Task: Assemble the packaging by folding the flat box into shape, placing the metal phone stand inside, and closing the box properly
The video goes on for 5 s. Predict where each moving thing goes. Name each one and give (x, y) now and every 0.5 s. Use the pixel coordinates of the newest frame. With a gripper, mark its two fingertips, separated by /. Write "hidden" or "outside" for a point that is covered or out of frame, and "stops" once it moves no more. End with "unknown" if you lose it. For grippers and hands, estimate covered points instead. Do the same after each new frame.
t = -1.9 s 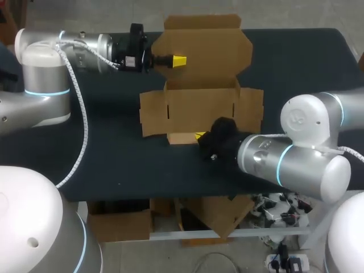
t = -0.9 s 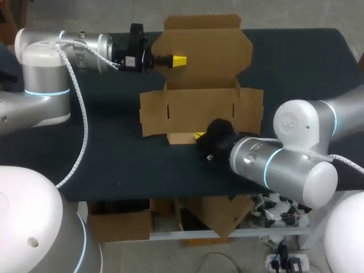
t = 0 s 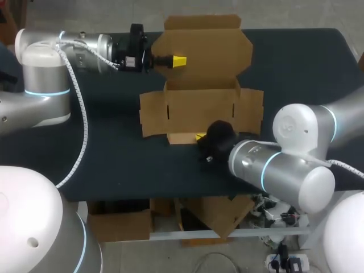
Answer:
brown cardboard box: (202, 85) (202, 85) (203, 89) (203, 94) (205, 97) (205, 100) stops
left gripper: (187, 61)/(185, 63) (187, 61)/(185, 63) (187, 71)/(186, 72) (188, 81)/(187, 82) (189, 89)/(188, 90) (190, 95)/(189, 96) stops

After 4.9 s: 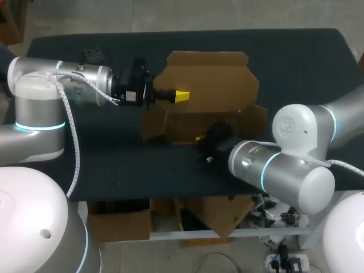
right gripper: (195, 136)/(196, 135) (195, 138)/(196, 136) (201, 142)/(202, 141) (213, 149)/(214, 148) (230, 155)/(231, 153) (247, 158)/(248, 156) (263, 159)/(267, 152) (269, 153)/(274, 143) (268, 144)/(274, 132) (266, 134)/(271, 122) (256, 127)/(262, 117)

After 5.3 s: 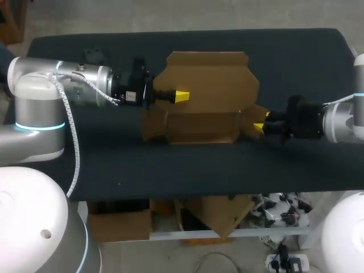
right gripper: (253, 125)/(258, 117) (252, 123)/(254, 121) (252, 125)/(254, 122) (251, 125)/(253, 122) (246, 128)/(249, 125) (241, 131)/(243, 129) (236, 136)/(244, 128) (232, 139)/(241, 131) (227, 141)/(235, 133) (223, 142)/(232, 134) (225, 148)/(234, 139)

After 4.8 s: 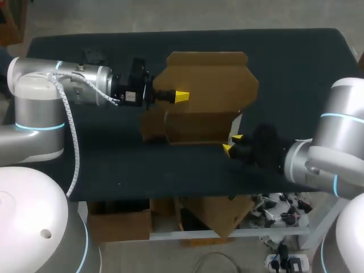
right gripper: (222, 144)/(231, 136) (229, 152)/(237, 143) (238, 156)/(246, 147) (249, 153)/(256, 143) (253, 147)/(259, 136) (250, 140)/(255, 129) (245, 138)/(250, 126) (241, 136)/(246, 124) (237, 134)/(242, 122) (233, 132)/(239, 120) (230, 131)/(237, 120)

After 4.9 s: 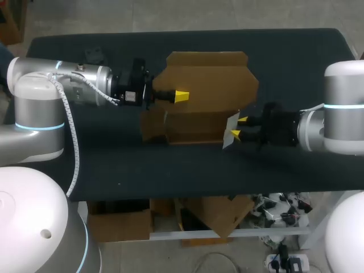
right gripper: (230, 131)/(237, 120) (229, 130)/(236, 120) (227, 129)/(236, 119) (225, 127)/(235, 118) (224, 126)/(234, 119) (223, 125)/(234, 118) (223, 124)/(234, 117) (224, 122)/(235, 117) (225, 121)/(236, 117) stops

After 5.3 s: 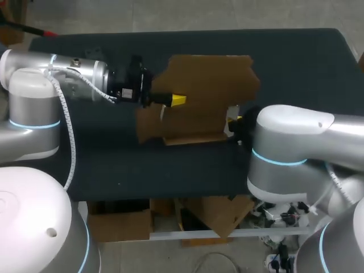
brown cardboard box: (200, 101) (201, 106) (204, 106) (209, 110) (214, 116) (219, 112) (221, 107) (218, 102) (219, 90) (216, 83) (212, 82)
left gripper: (186, 100)/(185, 91) (179, 102)/(177, 76) (171, 101)/(168, 75) (161, 101)/(158, 74) (150, 101)/(148, 72) (141, 102)/(140, 73) (130, 102)/(131, 73) (129, 100)/(131, 71) (129, 94)/(127, 66) (127, 96)/(124, 67) (127, 100)/(123, 71)
right gripper: (227, 119)/(237, 117) (230, 120)/(239, 118) (233, 120)/(240, 118) (236, 119)/(241, 118) (237, 118)/(240, 118) (237, 117)/(240, 117) (235, 115)/(239, 116) (236, 114)/(239, 115) (241, 113)/(244, 114) stops

